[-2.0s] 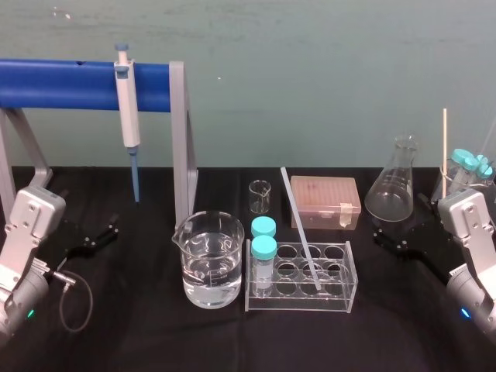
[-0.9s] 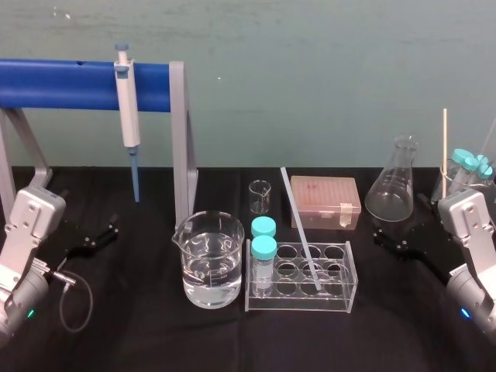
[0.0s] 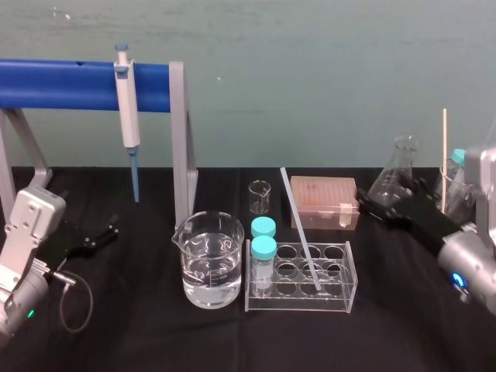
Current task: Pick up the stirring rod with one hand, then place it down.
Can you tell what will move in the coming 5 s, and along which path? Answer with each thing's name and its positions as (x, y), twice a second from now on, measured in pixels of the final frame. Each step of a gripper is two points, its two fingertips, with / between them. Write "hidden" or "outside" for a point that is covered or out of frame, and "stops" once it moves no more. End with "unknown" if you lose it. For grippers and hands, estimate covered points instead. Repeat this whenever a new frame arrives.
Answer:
white stirring rod: (301, 229) (301, 229) (301, 229) (301, 229) (301, 229) (301, 229) (299, 225) (303, 211) (317, 186) (335, 137) (337, 139)
robot's right gripper: (356, 190)/(397, 177) (278, 172)/(311, 160) (258, 189)/(292, 178) (257, 203)/(291, 190) (260, 200)/(287, 190) (269, 196)/(280, 192) (273, 192)/(277, 190) (281, 176)/(285, 174) (299, 149)/(302, 147) (320, 96)/(324, 94) (321, 99)/(324, 97)

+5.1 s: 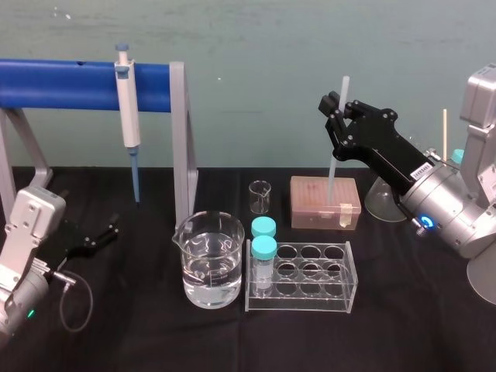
white stirring rod: (337, 139) (335, 142) (333, 145) (333, 147) (333, 149) (332, 150) (329, 154) (325, 170) (321, 192) (314, 204) (310, 216)
robot's right gripper: (320, 100)/(324, 98) (318, 104)/(321, 102) (316, 107)/(319, 105) (315, 109)/(319, 107) (315, 111)/(318, 108) (314, 112)/(318, 109) (313, 112)/(317, 110) (308, 132)/(310, 130) (301, 158)/(303, 156) (295, 169)/(298, 167) (292, 183)/(295, 181)

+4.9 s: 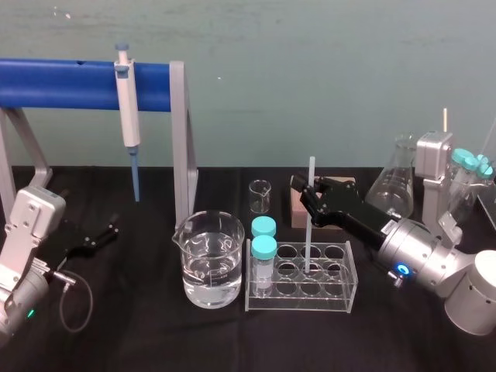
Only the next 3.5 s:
white stirring rod: (309, 214) (311, 224) (307, 226) (303, 228) stops
robot's right gripper: (292, 180)/(294, 178) (293, 190)/(296, 188) (289, 190)/(297, 186) (280, 193)/(302, 181) (278, 193)/(308, 176) (361, 178)/(404, 173) (362, 217)/(403, 212) (362, 215)/(403, 210)

